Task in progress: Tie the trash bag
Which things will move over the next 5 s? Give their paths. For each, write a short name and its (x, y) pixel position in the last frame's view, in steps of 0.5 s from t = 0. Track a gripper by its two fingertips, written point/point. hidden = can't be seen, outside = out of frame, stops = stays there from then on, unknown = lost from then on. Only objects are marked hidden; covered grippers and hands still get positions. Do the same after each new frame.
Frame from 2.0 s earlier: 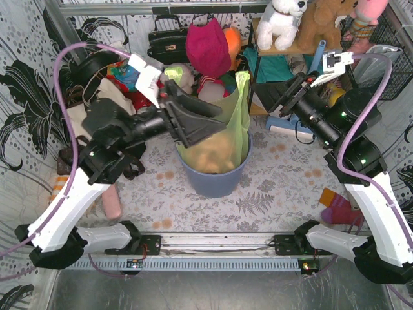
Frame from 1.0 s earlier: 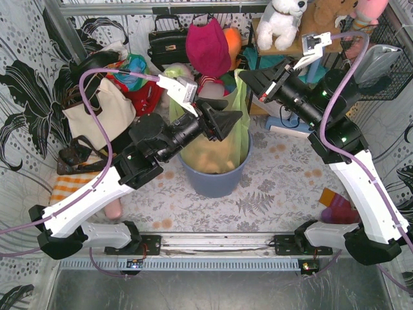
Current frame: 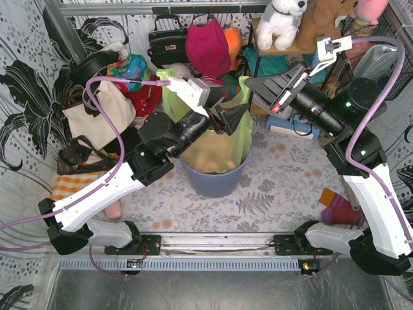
robot's left gripper: (230, 88)/(250, 104) (240, 86)/(251, 109) (244, 90)/(247, 111) (248, 94)/(248, 102) (247, 97)/(247, 97) (247, 97)/(247, 97) (247, 96)/(247, 96) (244, 84)/(247, 103) (246, 83)/(248, 95) (247, 91)/(247, 91) (241, 102)/(241, 102)
robot's right gripper: (247, 79)/(247, 79) (244, 90)/(244, 90) (242, 91)/(242, 91) (241, 93)/(241, 93) (241, 94)/(245, 91) (245, 87)/(249, 85) (245, 91)/(245, 91) (245, 89)/(245, 89) (245, 88)/(245, 88) (245, 89)/(245, 89) (242, 81)/(247, 78)

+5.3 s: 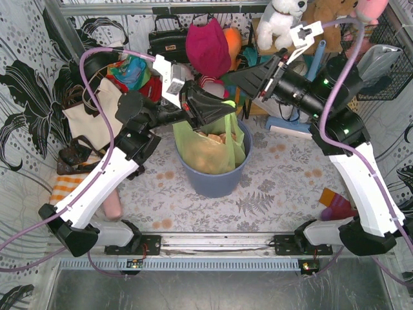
robot's left gripper: (236, 105)/(236, 105) (227, 120)/(227, 120) (226, 133)/(226, 133) (225, 134)/(225, 134) (225, 133)/(225, 133) (224, 123)/(224, 123) (225, 104)/(225, 104) (220, 98)/(220, 98) stops
robot's right gripper: (230, 74)/(235, 71) (210, 63)/(216, 58) (183, 71)/(187, 64) (184, 79)/(186, 76) (185, 79)/(185, 79) (183, 68)/(183, 68) (196, 74)/(196, 74) (226, 86)/(226, 86) (228, 116)/(228, 116) (216, 137)/(216, 137) (202, 137)/(202, 137)

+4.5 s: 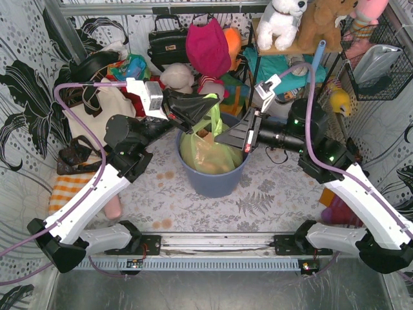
robot's left gripper: (219, 96)/(219, 96) (220, 96)/(220, 96) (221, 96)/(221, 96) (221, 97)/(221, 97) (208, 91)/(218, 105) (195, 113)/(206, 123) (210, 122)/(212, 124) (212, 132)/(212, 132) (211, 138)/(211, 138) (190, 122)/(201, 131) (179, 86)/(196, 92)
robot's right gripper: (215, 138)/(215, 138) (202, 137)/(202, 137) (199, 131)/(199, 131) (207, 125)/(207, 125) (214, 120)/(214, 120) (216, 118)/(216, 118) (216, 120)/(216, 120) (215, 114)/(215, 114) (214, 105)/(214, 105) (219, 97)/(219, 97) (219, 98)/(219, 98)

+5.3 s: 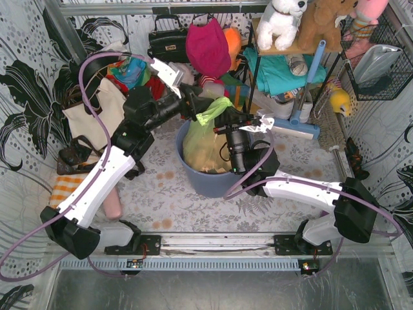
robot's left gripper: (202, 88)/(214, 99) (206, 116)/(213, 126) (202, 127)/(209, 137) (173, 107)/(186, 115) (188, 100)/(200, 105) (193, 114)/(203, 121) (183, 114)/(195, 121) (184, 97)/(197, 101) (190, 101)/(201, 105) (196, 102)/(198, 103) (198, 102)/(198, 102)
robot's right gripper: (220, 97)/(220, 97) (214, 97)/(214, 97) (201, 104)/(201, 104) (194, 110)/(194, 110) (194, 109)/(194, 109) (190, 107)/(190, 107) (191, 106)/(191, 106) (192, 105)/(192, 105) (191, 106)/(193, 105) (192, 105)/(192, 105) (192, 109)/(196, 106)

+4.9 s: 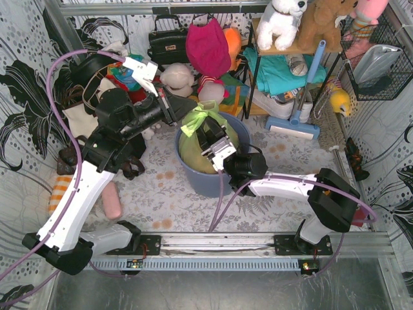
robot's left gripper: (198, 103)/(198, 103) (197, 99)/(197, 99) (198, 98)/(198, 98) (199, 97)/(199, 97) (200, 98)/(200, 98) (191, 91)/(202, 99) (195, 99)/(205, 107) (205, 95)/(206, 96) (206, 92)/(206, 92) stops
robot's right gripper: (191, 108)/(195, 106) (195, 111)/(199, 109) (214, 117)/(219, 113) (198, 103)/(208, 95) (196, 104)/(200, 101) (197, 102)/(197, 102) (197, 101)/(197, 101) (198, 101)/(198, 101) (196, 126)/(207, 110) (186, 138)/(189, 123) (182, 125)/(185, 116)

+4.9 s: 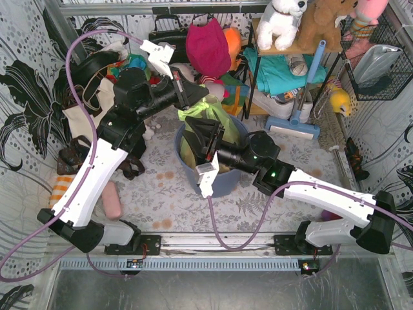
green plastic trash bag: (208, 136) (208, 136) (209, 137) (210, 140) (211, 142) stops
robot's left gripper: (208, 89)/(208, 89) (209, 90)/(209, 90) (210, 89)/(210, 89) (209, 87)/(209, 87) (208, 95)/(208, 95) (209, 102)/(209, 102) (208, 100)/(208, 100) (209, 100)/(209, 100) (209, 102)/(209, 102) stops
robot's right gripper: (183, 130)/(185, 119) (180, 117)/(182, 110) (188, 109)/(188, 109) (203, 134)/(203, 134) (208, 178)/(208, 178) (210, 200)/(210, 200) (211, 201)/(210, 193) (212, 192)/(212, 182) (207, 190)/(207, 178) (206, 173)/(206, 173) (200, 176)/(200, 176)

